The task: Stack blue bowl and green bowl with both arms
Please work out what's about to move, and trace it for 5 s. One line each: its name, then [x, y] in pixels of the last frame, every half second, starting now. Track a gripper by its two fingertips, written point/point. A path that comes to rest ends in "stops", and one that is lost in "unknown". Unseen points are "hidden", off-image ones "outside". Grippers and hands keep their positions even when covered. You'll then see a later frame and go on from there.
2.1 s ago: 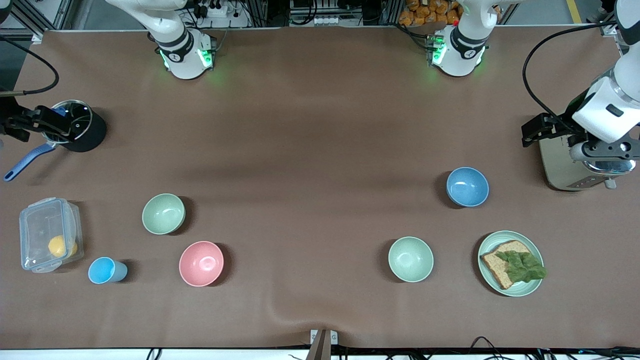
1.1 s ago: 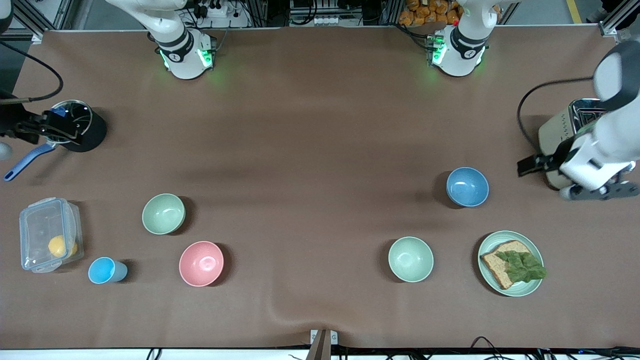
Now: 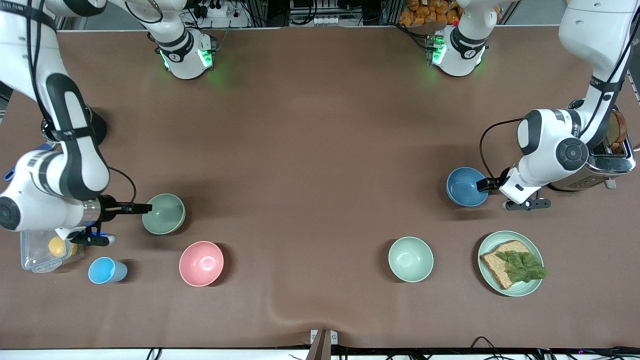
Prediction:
green bowl: [163, 214] [163, 214] [165, 215] [176, 217] [205, 214] [259, 217] [309, 214] [333, 211] stops
blue bowl: [467, 187] [467, 187] [467, 193] [466, 192] [461, 185] [445, 180] [434, 179] [425, 177] [419, 176] [413, 174] [405, 173]
robot's left gripper: [481, 190]/[507, 188] [478, 192]/[493, 191] [484, 197]/[485, 197] [486, 195]/[488, 195] [483, 188]/[485, 188] [466, 183]/[468, 183] [454, 180]/[456, 180] [446, 178]/[448, 178] [442, 178]/[444, 178] [433, 176]/[435, 176] [426, 174]/[428, 174]
robot's right gripper: [127, 206]/[151, 208] [133, 212]/[154, 215] [148, 215]/[150, 215] [161, 215]/[162, 215] [186, 207]/[187, 208] [243, 209]/[244, 209] [302, 205]/[303, 205] [319, 196]/[325, 201] [299, 200]/[312, 222] [298, 203]/[302, 228] [298, 209]/[300, 234]

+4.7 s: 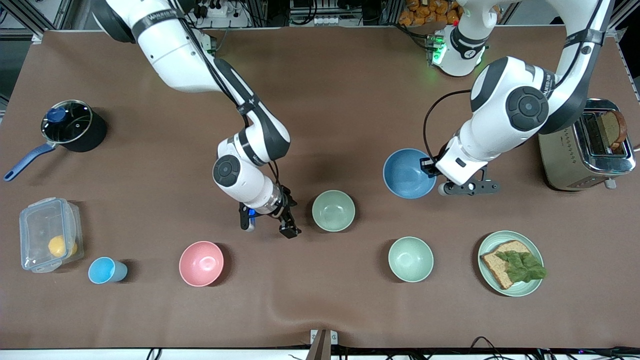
blue bowl: [409, 173] [401, 173] [390, 174] [381, 175] [372, 179] [364, 182] [353, 186] [341, 191] [338, 197] [335, 203] [333, 206]
robot's left gripper: [429, 175]/[431, 175] [422, 174]/[424, 174] [408, 174]/[410, 174] [401, 175]/[403, 175] [389, 179]/[390, 179] [382, 183]/[384, 183] [371, 186]/[373, 186] [360, 193]/[362, 192] [358, 201]/[360, 201] [354, 205]/[356, 205] [350, 208]/[352, 208]

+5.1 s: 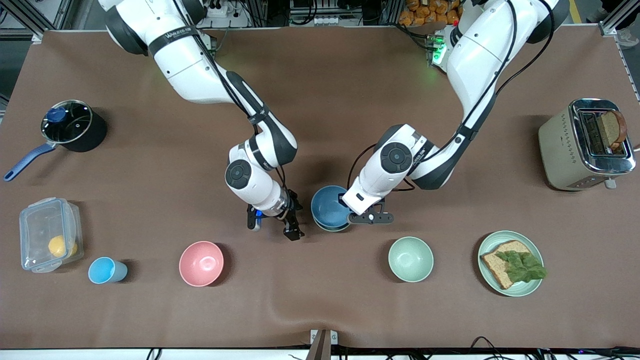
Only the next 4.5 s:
robot's left gripper: [350, 209]/[352, 209] [351, 210]/[352, 210] [349, 213]/[351, 213] [343, 215]/[357, 215] [346, 215]/[375, 214] [412, 205]/[446, 200] [483, 176]/[522, 170] [513, 164]/[554, 161] [527, 149]/[568, 147] [529, 144]/[570, 142]
robot's right gripper: [301, 210]/[303, 235] [302, 211]/[303, 236] [302, 211]/[303, 237] [301, 213]/[303, 238] [300, 213]/[302, 238] [286, 211]/[293, 236] [258, 206]/[269, 231] [180, 200]/[200, 221] [85, 181]/[117, 189] [40, 123]/[81, 123]

